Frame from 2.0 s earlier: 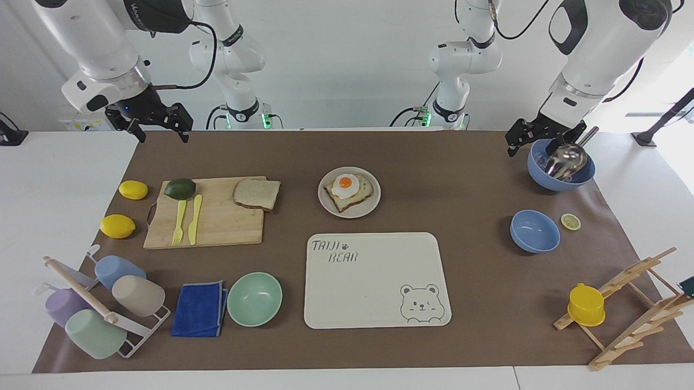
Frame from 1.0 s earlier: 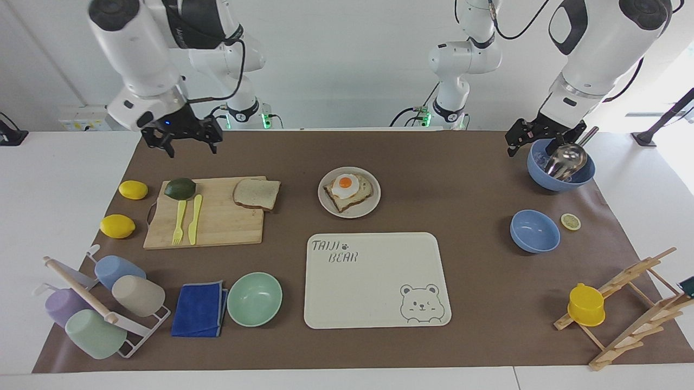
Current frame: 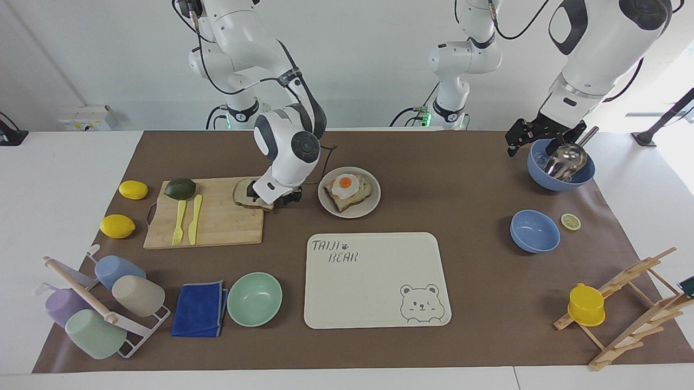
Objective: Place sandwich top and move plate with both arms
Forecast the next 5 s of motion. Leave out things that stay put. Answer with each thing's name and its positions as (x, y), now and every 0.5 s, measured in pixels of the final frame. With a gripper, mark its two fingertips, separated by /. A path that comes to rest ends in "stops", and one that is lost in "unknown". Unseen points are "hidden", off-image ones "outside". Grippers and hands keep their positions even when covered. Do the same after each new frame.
plain bread slice: (257, 194) (257, 194) (264, 193) (282, 192) (333, 181) (340, 187) stops
robot's left gripper: (513, 153)/(549, 151) (513, 153)/(549, 151) (513, 153)/(549, 151) (513, 153)/(549, 151) (513, 153)/(549, 151) (513, 153)/(549, 151) (511, 153)/(547, 151) (490, 155)/(526, 155) (424, 173)/(456, 173) (391, 191)/(418, 192) (378, 193)/(403, 195)
robot's right gripper: (256, 200)/(284, 203) (255, 199)/(282, 202) (258, 200)/(274, 202) (289, 195)/(293, 195) (348, 180)/(351, 180) (349, 189)/(358, 188) (334, 179)/(363, 179) (246, 163)/(282, 165) (186, 146)/(224, 147) (169, 152)/(208, 151) (170, 149)/(208, 147)

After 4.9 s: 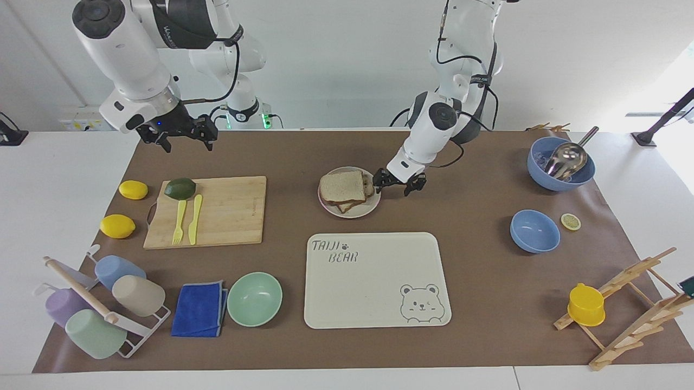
plain bread slice: (343, 187) (343, 187) (343, 187) (343, 187) (346, 190) (350, 196) (364, 231) (378, 268) (381, 280) stops
round white plate: (349, 192) (349, 192) (349, 192) (349, 192) (353, 194) (358, 199) (373, 232) (385, 269) (386, 278) stops
bread slice with fried egg: (349, 193) (349, 193) (349, 193) (349, 193) (352, 194) (356, 199) (372, 233) (385, 269) (386, 278) stops
robot's left gripper: (379, 192)/(405, 194) (375, 192)/(396, 194) (373, 190)/(390, 192) (375, 191)/(385, 192) (377, 191)/(378, 191) (391, 194)/(392, 194) (408, 224)/(409, 224) (421, 266)/(422, 266) (419, 268)/(424, 268) (424, 269)/(450, 266) (485, 230)/(518, 226)
robot's right gripper: (170, 149)/(208, 148) (161, 149)/(199, 148) (153, 150)/(192, 149) (154, 149)/(193, 149) (153, 149)/(192, 148) (153, 149)/(192, 148) (155, 149)/(194, 148) stops

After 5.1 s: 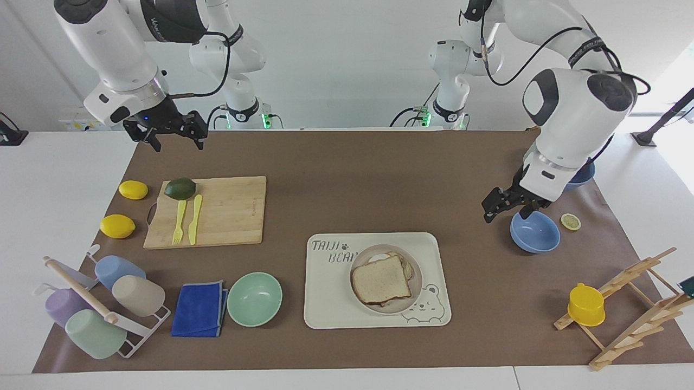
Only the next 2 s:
robot's left gripper: (493, 214)/(527, 209) (502, 165)/(536, 161) (490, 156)/(524, 153) (498, 153)/(532, 149) (498, 156)/(532, 152)

